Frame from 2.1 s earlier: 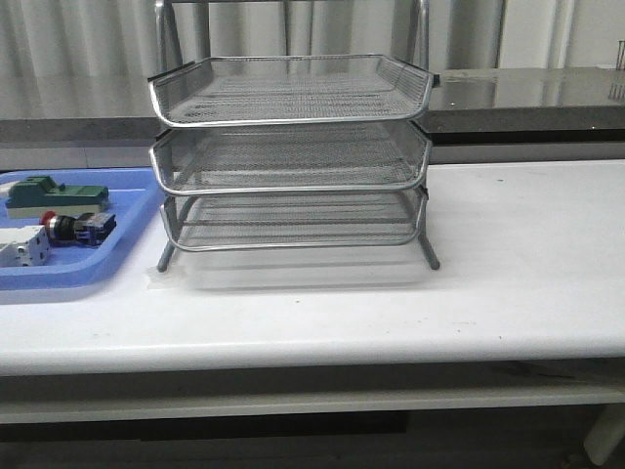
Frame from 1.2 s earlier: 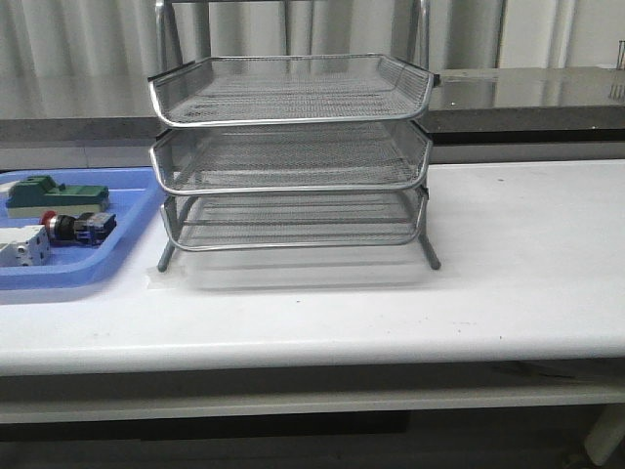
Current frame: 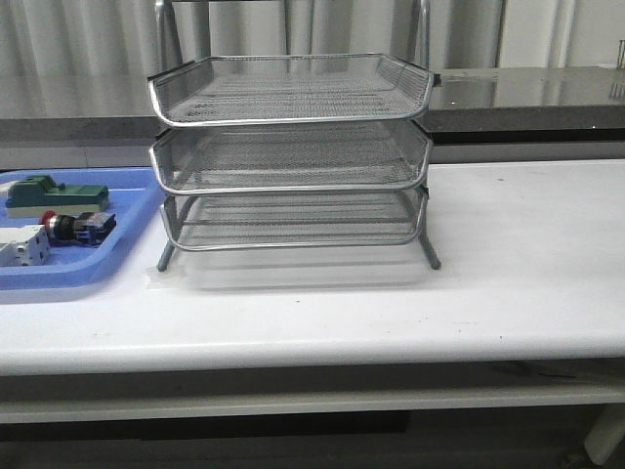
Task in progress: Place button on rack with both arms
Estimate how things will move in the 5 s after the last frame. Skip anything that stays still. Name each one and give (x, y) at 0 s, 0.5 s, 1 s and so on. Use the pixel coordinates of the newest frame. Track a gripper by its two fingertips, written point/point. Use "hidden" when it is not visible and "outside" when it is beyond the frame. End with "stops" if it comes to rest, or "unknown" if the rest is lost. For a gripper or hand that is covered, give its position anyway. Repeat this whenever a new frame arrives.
silver wire mesh tray: (290, 157) (290, 157) (290, 157) (290, 157) (290, 157) (290, 159) (290, 164) (289, 169) (289, 180) (287, 194) (285, 199)
robot's right gripper: outside outside (480, 75)/(515, 124) (408, 149)/(434, 189) (388, 153)/(411, 190) (391, 175)/(397, 185) (390, 174)/(396, 182) (394, 190)/(399, 199) (422, 220)/(428, 231) (425, 226)/(442, 256) (409, 208)/(446, 273)

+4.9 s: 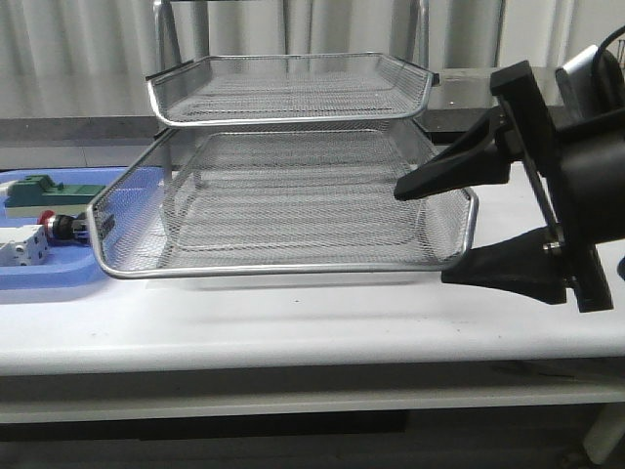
robot's right gripper: (408, 199)/(442, 265) (464, 181)/(517, 240) outside outside outside outside stops

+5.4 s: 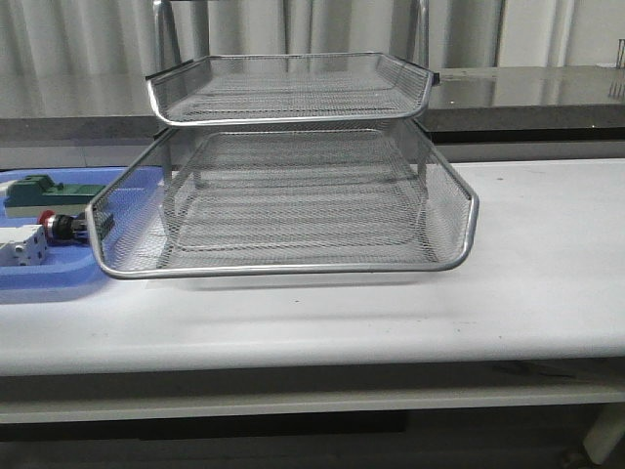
red push button switch: (78, 228) (78, 228) (78, 228) (78, 228) (78, 228) (78, 228) (77, 227) (69, 223) (29, 165) (69, 126) (130, 96)
robot's left gripper: outside outside/(3, 122) (45, 147)/(60, 180) (50, 158)/(63, 193) (57, 187)/(68, 222) (63, 197)/(73, 232) (68, 206)/(76, 231) (67, 209)/(72, 225) (14, 147)/(24, 159) outside outside

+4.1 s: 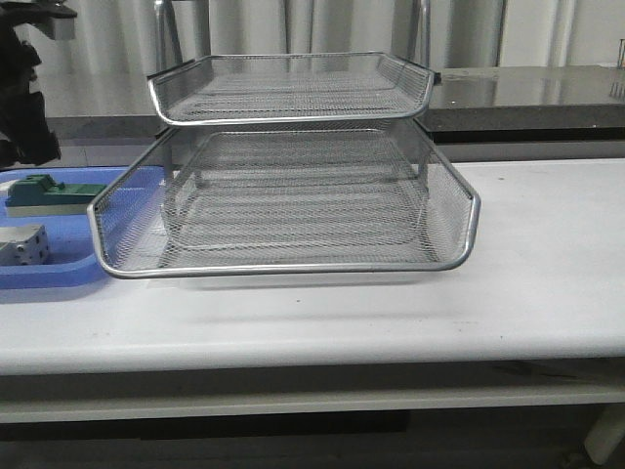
red push button switch: (19, 150) (81, 120) (142, 90) (218, 94) (269, 188) (285, 203) stops
robot's left gripper: (1, 135)/(11, 146) outside outside (222, 60)/(232, 70) (273, 151)/(284, 164) (271, 151)/(288, 174) (276, 123)/(296, 142) (250, 20)/(281, 28) outside outside outside

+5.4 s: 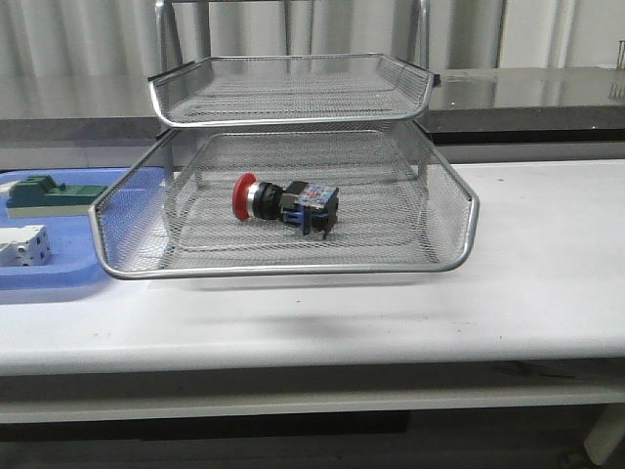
red push button switch: (285, 203) (285, 203) (285, 203) (285, 203) (285, 203) (285, 203) (285, 203) (285, 203) (285, 203) (289, 186) (291, 167)
silver wire mesh tray: (285, 199) (285, 199) (285, 199) (285, 199) (285, 199) (285, 199) (285, 199) (285, 199) (285, 199) (288, 186) (290, 170)
robot's right gripper: outside outside outside outside outside outside (452, 317)/(452, 317) (325, 326)/(325, 326) (309, 327)/(309, 327) (316, 301)/(316, 301) (363, 240)/(363, 240)

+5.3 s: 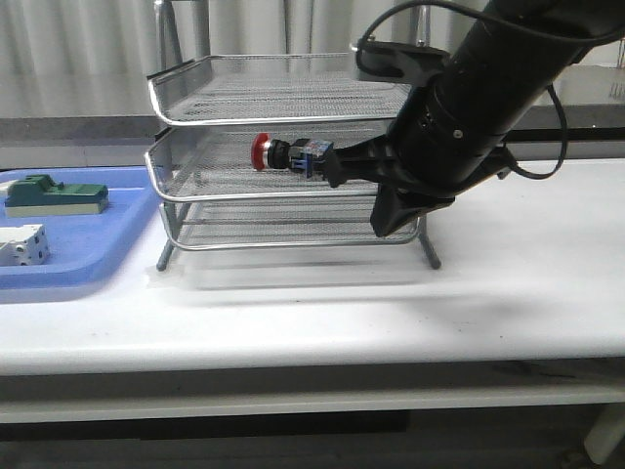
robot's right gripper: (381, 223)/(381, 223) (372, 205)/(372, 205) (390, 209)/(390, 209) (544, 172)/(544, 172) outside outside outside outside outside outside outside

